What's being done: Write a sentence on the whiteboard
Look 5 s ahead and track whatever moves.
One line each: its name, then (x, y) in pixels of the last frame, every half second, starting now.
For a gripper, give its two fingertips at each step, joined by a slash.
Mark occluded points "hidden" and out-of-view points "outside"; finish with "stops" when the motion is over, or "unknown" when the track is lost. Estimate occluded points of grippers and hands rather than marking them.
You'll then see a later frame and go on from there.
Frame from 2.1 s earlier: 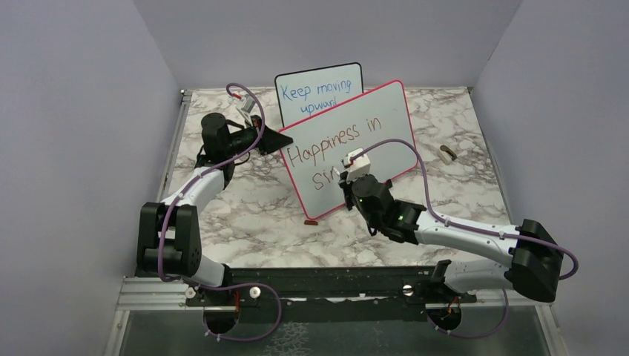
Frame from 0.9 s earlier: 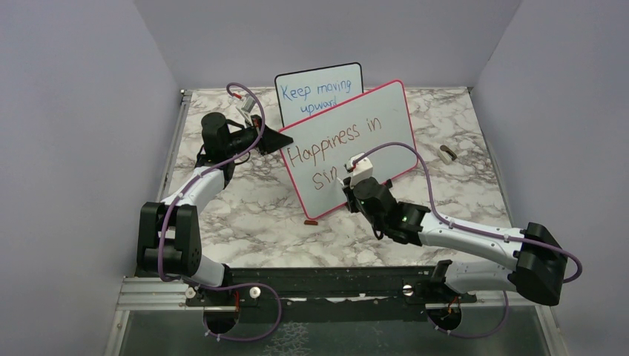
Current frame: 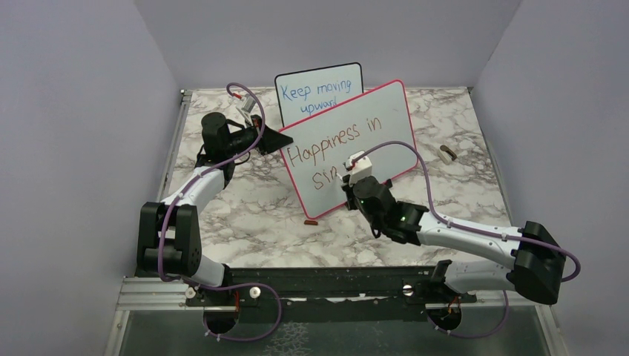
white marker pen: (345, 184) (346, 176) (349, 179) (351, 183) (351, 185) (354, 183) (353, 177) (353, 174) (355, 180) stops
robot's right gripper: (345, 183)/(348, 182) (346, 177)/(350, 175) (348, 177)/(352, 176) (351, 183)/(354, 182) (351, 185)/(355, 184) (354, 183)/(357, 181) (353, 176)/(356, 174) (353, 174)/(356, 173) (356, 182)/(359, 181) (358, 192)/(361, 191) (358, 182)/(361, 181)

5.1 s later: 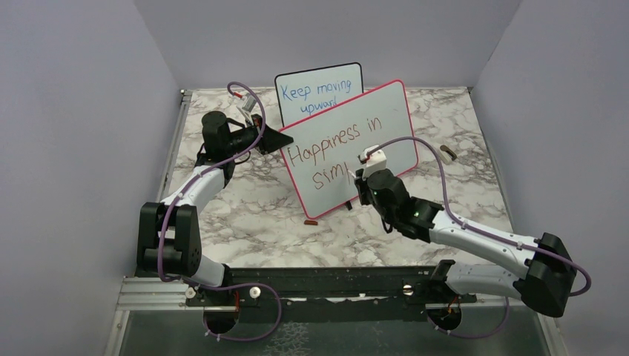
white marker pen: (358, 180) (356, 172) (354, 171) (356, 170) (359, 172) (361, 178) (361, 178) (363, 177) (372, 169) (371, 165) (366, 163)
robot's right gripper: (357, 180)/(360, 178) (355, 173)/(358, 172) (353, 172)/(356, 170) (356, 170)/(359, 169) (359, 173)/(363, 172) (360, 180)/(363, 179) (357, 182)/(360, 181) (362, 178)/(365, 177) (371, 169)/(374, 168) (370, 165)/(373, 164) (366, 163)/(369, 162)

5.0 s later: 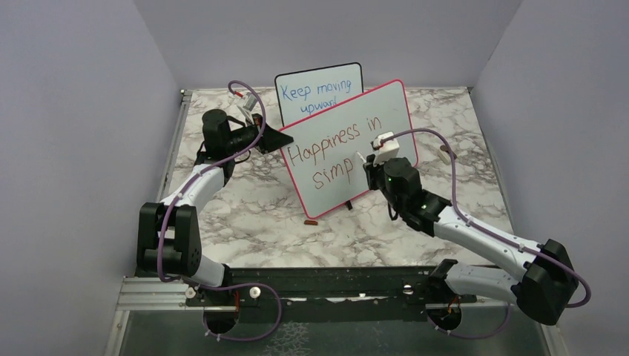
robot's right gripper: (366, 163)/(369, 162) (361, 162)/(364, 160) (361, 165)/(364, 164) (363, 173)/(366, 172) stops

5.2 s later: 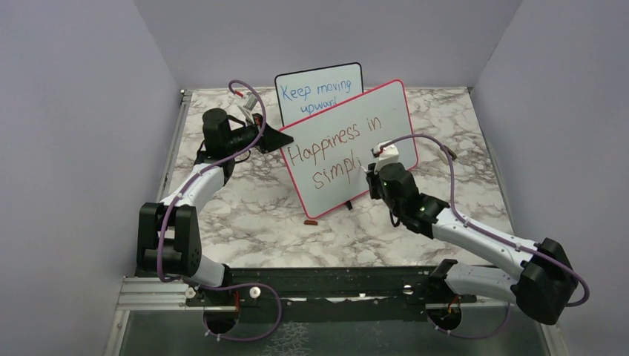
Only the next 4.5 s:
robot's right gripper: (368, 176)/(371, 175) (370, 177)/(374, 176) (377, 171)/(380, 170) (376, 165)/(379, 164) (373, 165)/(376, 165) (371, 166)/(375, 165) (370, 168)/(373, 167) (372, 172)/(375, 171) (376, 172)/(379, 171) (377, 167)/(380, 166)

